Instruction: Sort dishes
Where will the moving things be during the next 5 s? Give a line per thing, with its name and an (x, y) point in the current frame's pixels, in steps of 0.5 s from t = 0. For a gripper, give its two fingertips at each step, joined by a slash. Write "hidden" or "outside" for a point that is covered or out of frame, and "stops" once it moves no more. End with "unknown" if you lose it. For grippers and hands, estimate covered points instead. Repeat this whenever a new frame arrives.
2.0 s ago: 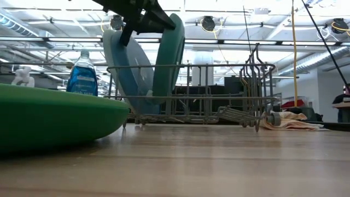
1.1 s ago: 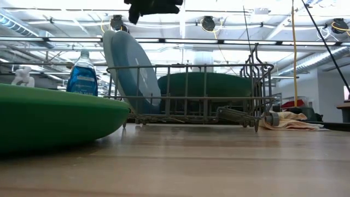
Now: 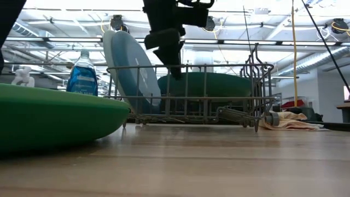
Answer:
teal plate: (205, 89) (206, 90) (198, 71) (205, 27) (180, 45) (167, 60) (163, 67) (160, 67) stops
grey wire dish rack: (190, 94) (190, 95) (189, 94) (189, 94) (189, 94) (188, 94) (187, 94) (184, 93) stops
blue plate: (136, 74) (135, 73) (136, 73) (135, 74) (135, 74) (131, 75) (128, 74) stops
pale grey-green plate: (126, 73) (125, 72) (125, 73) (125, 73) (125, 73) (124, 74) (122, 73) (119, 73) stops
robot's left gripper: (180, 74)/(179, 76) (182, 86)/(180, 90) (202, 62)/(202, 62) outside (184, 8)/(184, 8) (171, 24)/(171, 24) (168, 33)/(168, 33) (163, 38)/(166, 34) (161, 34)/(163, 31) (160, 36)/(165, 27) (160, 33)/(169, 18)

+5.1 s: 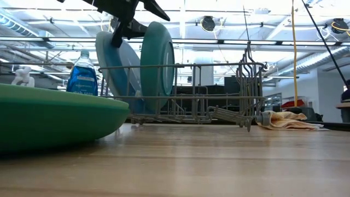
teal plate: (157, 67) (159, 65) (159, 65) (157, 64) (156, 62) (154, 45) (152, 51) (149, 50) (146, 47) (148, 44) (152, 49)
grey wire dish rack: (182, 93) (182, 93) (182, 93) (182, 93) (182, 93) (182, 93) (182, 93) (175, 93) (167, 93) (162, 92) (162, 92)
blue plate: (125, 74) (125, 74) (125, 74) (125, 74) (125, 74) (126, 74) (126, 74) (122, 74) (117, 74) (114, 74) (114, 74)
pale grey-green plate: (119, 73) (119, 73) (119, 73) (119, 73) (119, 73) (119, 73) (119, 73) (115, 73) (110, 73) stops
robot's left gripper: (160, 33)/(169, 18) (161, 26)/(169, 10) (160, 25)/(169, 10) (160, 23)/(168, 8) (159, 20)/(167, 5) outside (153, 11)/outside (160, 10)/(162, 4) (161, 7)/(162, 4) (162, 2)/outside outside
robot's right gripper: outside outside (178, 33)/(179, 32) (166, 31)/(168, 30) (165, 25)/(166, 24) (158, 37)/(160, 37) (158, 40)/(160, 40) (160, 39)/(162, 38) (159, 39)/(160, 38) (162, 34)/(163, 34) (172, 28)/(173, 28)

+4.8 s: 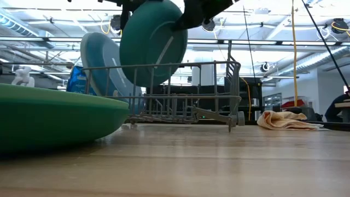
teal plate: (154, 42) (149, 59) (144, 58) (142, 57) (143, 57) (143, 60) (143, 63) (143, 65) (144, 65) (144, 66) (141, 69)
robot's left gripper: outside (154, 10)/(154, 10) (144, 16)/(144, 16) (140, 11)/(140, 11) (144, 16)/(144, 16) (146, 23)/(146, 19) (146, 26)/(147, 16) (147, 23)/(148, 13) (147, 20)/(148, 8) (141, 12)/outside outside
robot's right gripper: (170, 29)/(171, 29) (172, 27)/(173, 27) (172, 27)/(173, 27) (172, 27)/(173, 27) (172, 27)/(173, 27) (169, 26)/(171, 26) (161, 1)/(163, 2) (139, 10)/(142, 11) (135, 21)/(138, 22) (137, 25)/(139, 26) (137, 26)/(139, 27)

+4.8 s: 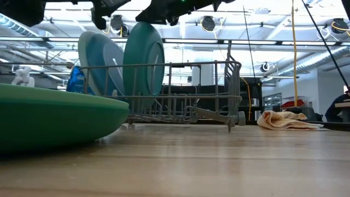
teal plate: (144, 66) (137, 72) (128, 78) stops
light green plate: (36, 117) (36, 117) (36, 117) (36, 117) (36, 117) (36, 118) (36, 118) (38, 105) (41, 83) (44, 61) (63, 19)
dark green plate: (34, 127) (34, 127) (34, 127) (34, 127) (34, 127) (34, 127) (34, 127) (37, 126) (42, 126) (46, 125) (46, 125)
robot's right gripper: (136, 26)/(139, 27) (134, 19)/(136, 21) (137, 3)/(139, 5) outside (103, 56)/(96, 56) (97, 97)/(90, 93) (90, 94)/(85, 92) (89, 111)/(85, 107) (85, 108)/(85, 108) (37, 6)/(37, 6) outside

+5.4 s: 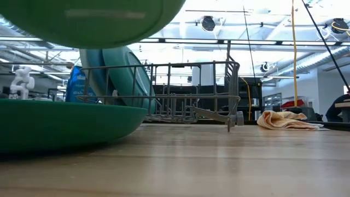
light green plate: (87, 3) (133, 0) (133, 2) (135, 4) (137, 6) (143, 9) (156, 16) (162, 40) (158, 56) (158, 65) (158, 69)
robot's left gripper: outside outside outside outside outside outside outside (170, 1)/outside (168, 19)/(168, 17) (172, 33)/(173, 32) (168, 41)/(169, 40)

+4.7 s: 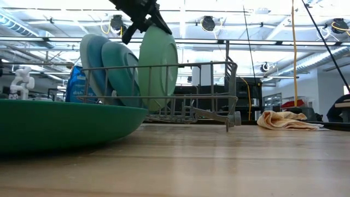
light green plate: (158, 68) (157, 71) (158, 70) (158, 69) (153, 72) (146, 75) (141, 79) stops
dark green plate: (46, 125) (46, 125) (46, 125) (46, 125) (46, 125) (46, 125) (46, 125) (46, 125) (46, 125) (44, 114) (57, 98)
robot's left gripper: (170, 36)/(171, 35) (168, 41)/(170, 39) (165, 37)/(173, 26) (152, 4)/outside outside outside outside outside outside outside outside
robot's right gripper: outside outside outside outside (185, 11)/(186, 11) (164, 37)/(164, 37) (145, 42)/(145, 42) outside outside outside outside

